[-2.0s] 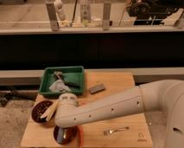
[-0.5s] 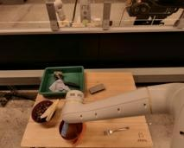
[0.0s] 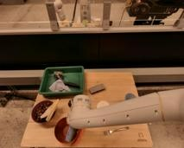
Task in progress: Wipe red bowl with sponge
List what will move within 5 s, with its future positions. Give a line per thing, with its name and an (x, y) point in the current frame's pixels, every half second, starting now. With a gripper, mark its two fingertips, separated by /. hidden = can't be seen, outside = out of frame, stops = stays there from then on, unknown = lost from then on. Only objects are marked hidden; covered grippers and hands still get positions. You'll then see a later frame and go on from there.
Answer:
blue sponge: (71, 133) (76, 129) (68, 128) (67, 131) (73, 130) (66, 128) (62, 130) (71, 127) (71, 125) (66, 123) (67, 127)
empty red bowl: (67, 130) (74, 127) (74, 127) (70, 129) (70, 128) (70, 128) (67, 129) (70, 126) stops
robot's right gripper: (77, 122)/(69, 121) (83, 119)/(75, 117) (74, 116)/(66, 115) (74, 121)/(66, 120) (80, 119)/(72, 118) (72, 115)/(64, 113) (68, 118)/(60, 118) (78, 119)/(70, 118) (77, 113)/(69, 111) (72, 112)/(64, 112) (73, 116)/(65, 116)

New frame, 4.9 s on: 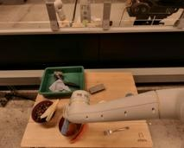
blue sponge: (66, 126) (75, 127) (71, 123) (70, 122) (72, 125) (74, 125) stops
empty red bowl: (70, 126) (70, 125) (74, 125) stops
robot's right gripper: (72, 115)/(64, 115) (81, 116)/(73, 115) (81, 111)/(73, 109) (74, 110)/(66, 109) (77, 116)/(69, 115) (81, 114)/(75, 113) stops

